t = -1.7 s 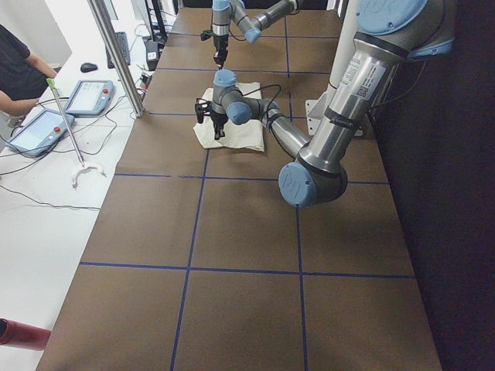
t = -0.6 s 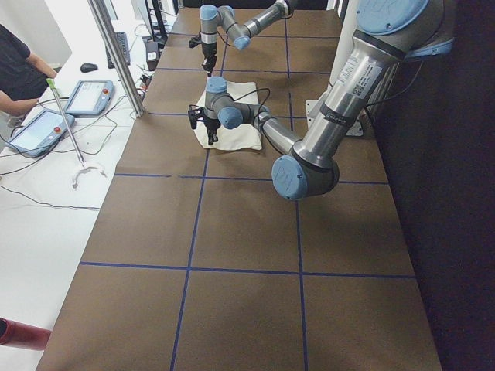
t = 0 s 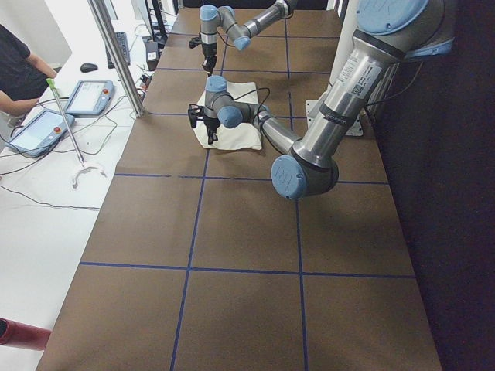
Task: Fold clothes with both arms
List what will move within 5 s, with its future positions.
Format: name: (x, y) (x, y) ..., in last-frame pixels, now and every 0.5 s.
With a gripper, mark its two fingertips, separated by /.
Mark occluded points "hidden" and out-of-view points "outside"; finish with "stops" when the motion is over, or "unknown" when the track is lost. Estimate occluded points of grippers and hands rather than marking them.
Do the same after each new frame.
cream cloth garment: (231, 117) (231, 117) (231, 117) (231, 117) (231, 117) (231, 117) (239, 113) (250, 107) (258, 102) (261, 102) (263, 101)
robot's left gripper: (211, 144)/(211, 143) (212, 145)/(210, 137) (214, 140)/(210, 125) (221, 130)/(216, 115) (222, 129)/(218, 113) (223, 129)/(218, 114) (223, 129)/(219, 114) (223, 128)/(219, 113) (227, 127)/(223, 112) (245, 123)/(240, 108) (271, 127)/(264, 115)
robot's right gripper: (210, 77)/(210, 77) (210, 77)/(211, 76) (214, 75)/(219, 71) (238, 80)/(241, 74) (249, 86)/(251, 80) (250, 87)/(251, 84) (253, 85)/(253, 84) (273, 79)/(273, 79) (300, 75)/(300, 75) (298, 74)/(299, 71) (276, 64)/(279, 62)

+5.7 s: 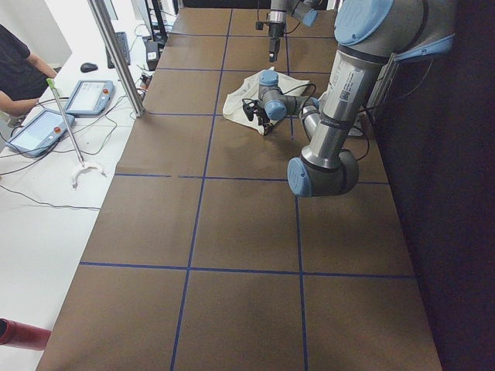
cream cloth garment: (264, 101) (262, 102) (256, 105) (242, 113) (235, 114) (228, 115) (223, 116) stops
robot's left gripper: (266, 135)/(260, 124) (263, 131)/(263, 130) (238, 131)/(238, 131) (198, 132)/(198, 132) (181, 122)/(181, 122) (173, 125)/(172, 119) (171, 127)/(169, 112) (198, 130)/(197, 115) (224, 130)/(222, 115) (229, 130)/(227, 115) (230, 130)/(228, 115)
robot's right gripper: (271, 62)/(274, 61) (271, 62)/(274, 61) (270, 62)/(273, 61) (267, 63)/(271, 61) (262, 64)/(266, 62) (258, 67)/(262, 64) (254, 71)/(257, 66) (256, 83)/(257, 75) (258, 98)/(257, 87) (258, 104)/(257, 93) (260, 106)/(259, 94)

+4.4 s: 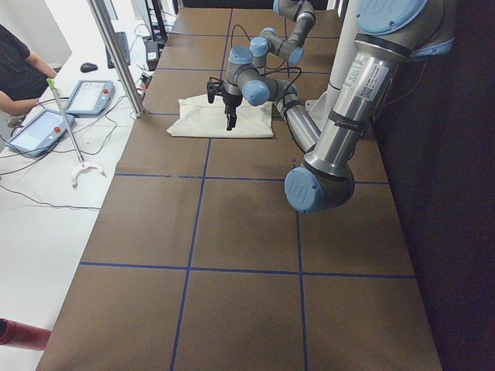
robot's right gripper: (258, 104)/(257, 92) (260, 106)/(259, 94) (261, 105)/(260, 93) (260, 104)/(259, 92) (258, 100)/(256, 87) (253, 93)/(251, 80) (248, 88)/(246, 75) (241, 97)/(239, 84) (238, 103)/(236, 90) (238, 103)/(235, 90) (234, 98)/(232, 85)

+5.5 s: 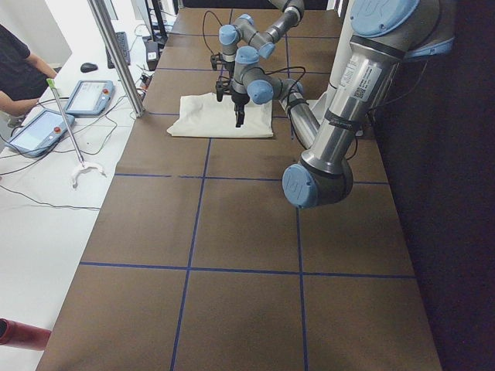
robot's left gripper: (238, 127)/(237, 112) (258, 129)/(252, 114) (273, 135)/(264, 123) (273, 138)/(265, 128) (272, 137)/(267, 131) (272, 135)/(271, 134) (274, 130)/(274, 129) stops
robot's right gripper: (234, 87)/(232, 75) (237, 79)/(236, 69) (240, 75)/(239, 65) (241, 75)/(240, 65) (241, 75)/(240, 65) (241, 75)/(240, 65) (242, 76)/(242, 66) (252, 88)/(256, 80) (261, 98)/(266, 90) (261, 103)/(266, 94) (261, 104)/(266, 95)

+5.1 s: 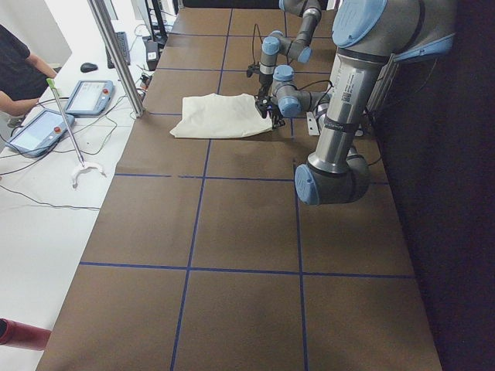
cream cloth garment: (224, 116) (224, 116) (224, 116) (224, 116) (225, 115) (227, 114) (243, 114) (246, 114) (240, 116) (235, 117) (232, 119)
robot's left gripper: (274, 128)/(274, 128) (274, 128)/(274, 128) (275, 128)/(274, 128) (274, 128)/(274, 128) (275, 128)/(274, 128) (277, 124)/(277, 124) (297, 115)/(296, 115) (301, 108)/(301, 108) (281, 105)/(281, 104) (251, 108)/(251, 107) (237, 111)/(237, 111)
robot's right gripper: (261, 104)/(266, 96) (260, 105)/(265, 97) (261, 105)/(265, 98) (262, 104)/(264, 101) (262, 103)/(262, 102) (264, 98)/(264, 97) (276, 91)/(276, 90) (281, 88)/(281, 87) (266, 83)/(266, 83) (248, 86)/(248, 86) (232, 92)/(232, 92)

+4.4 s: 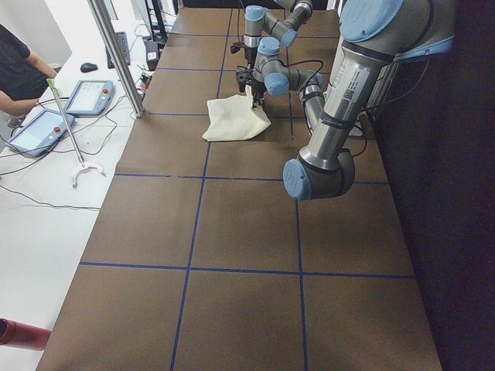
robot's left gripper: (255, 107)/(255, 106) (238, 111)/(238, 110) (230, 116)/(230, 115) (226, 118)/(226, 117) (223, 117)/(223, 116) (214, 126)/(212, 119) (210, 129)/(207, 113) (220, 123)/(217, 107) (225, 123)/(222, 106) stops
robot's right gripper: (251, 85)/(251, 85) (234, 91)/(234, 91) (225, 95)/(226, 94) (221, 94)/(221, 94) (219, 95)/(220, 94) (215, 92)/(220, 88) (218, 86)/(225, 80) (229, 100)/(233, 92) (227, 110)/(227, 99) (221, 116)/(220, 104) (207, 115)/(207, 103)

